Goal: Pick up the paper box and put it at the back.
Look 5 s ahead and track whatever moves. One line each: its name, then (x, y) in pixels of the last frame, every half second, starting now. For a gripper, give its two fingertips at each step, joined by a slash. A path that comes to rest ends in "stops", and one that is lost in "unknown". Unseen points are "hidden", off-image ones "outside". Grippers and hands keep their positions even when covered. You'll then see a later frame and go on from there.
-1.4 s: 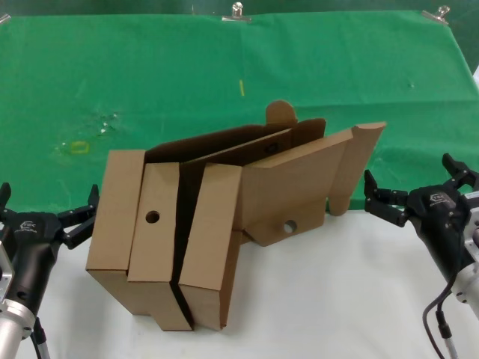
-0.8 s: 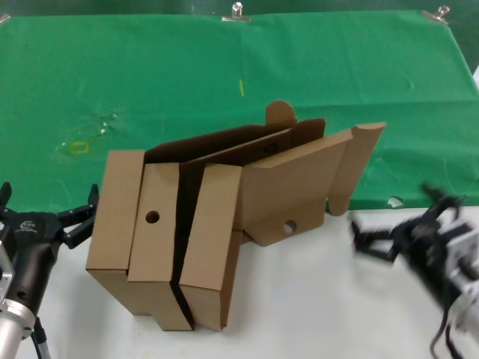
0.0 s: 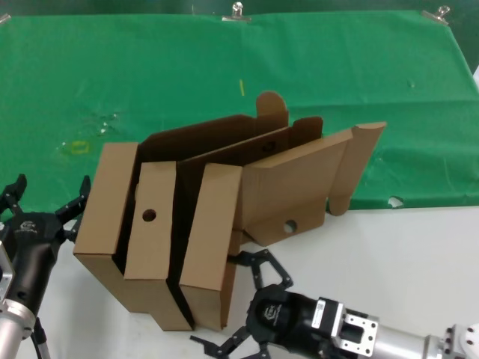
brown cardboard box with holed lid flap: (266, 209) (266, 209) (266, 209) (261, 200) (333, 193) (382, 165) (430, 136) (416, 143) (410, 145) stops
left gripper: (22, 175)/(87, 177) (41, 171)/(72, 171) (53, 171)/(60, 171) (54, 171)/(59, 171) (54, 171)/(59, 171) (54, 171)/(59, 171) (54, 171)/(59, 171) (54, 171)/(59, 171) (48, 171)/(64, 171) (39, 172)/(72, 173) (30, 173)/(81, 174)
right gripper: (191, 337)/(227, 258) (183, 332)/(224, 267) (186, 319)/(222, 285) (190, 302)/(218, 294) (299, 329)/(339, 321) (370, 273)/(395, 266) (441, 218)/(451, 211) (426, 217)/(432, 198) (412, 214)/(426, 183) (398, 210)/(430, 167) (385, 206)/(434, 151)

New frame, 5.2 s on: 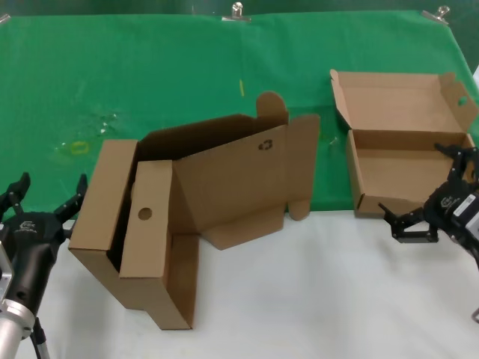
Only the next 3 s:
plain brown cardboard box: (164, 192) (171, 198) (174, 201) stops
left gripper: (26, 174)/(84, 175) (11, 179)/(93, 181) (6, 184)/(95, 185) stops
right gripper: (379, 204)/(436, 145) (368, 190)/(436, 144) (365, 177)/(442, 148) (366, 174)/(443, 151) (367, 171)/(444, 155) stops

